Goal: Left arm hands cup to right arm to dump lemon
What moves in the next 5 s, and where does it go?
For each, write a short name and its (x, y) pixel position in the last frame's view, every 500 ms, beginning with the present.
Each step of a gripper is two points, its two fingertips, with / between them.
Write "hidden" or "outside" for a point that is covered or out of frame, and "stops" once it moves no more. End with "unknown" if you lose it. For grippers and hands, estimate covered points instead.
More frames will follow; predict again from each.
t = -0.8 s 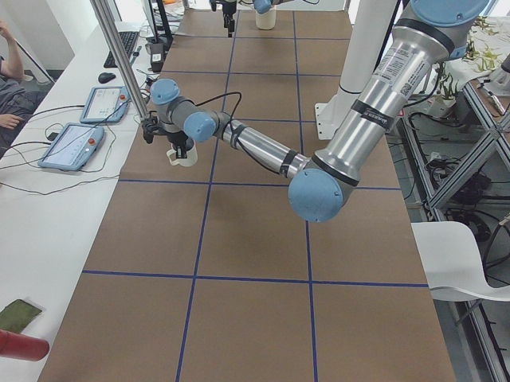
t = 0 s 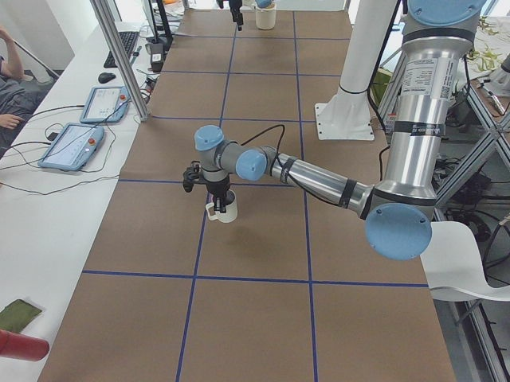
white mug: (225, 208) (236, 211) (239, 214) stops
robot's left gripper: (223, 211)/(224, 210) (234, 215)/(234, 215) (239, 217)/(239, 216) (237, 222)/(240, 205) (223, 216)/(226, 195) (200, 239)/(206, 215) (197, 262)/(206, 237) (199, 264)/(208, 238) (201, 266)/(209, 240) stops
robot's right gripper: (240, 30)/(236, 22) (242, 30)/(238, 22) (243, 30)/(238, 22) (243, 30)/(238, 23) (239, 23)/(235, 15) (241, 13)/(239, 5) (248, 13)/(248, 8) (251, 13)/(251, 7) (250, 4)/(251, 1) (253, 4)/outside (256, 5)/outside

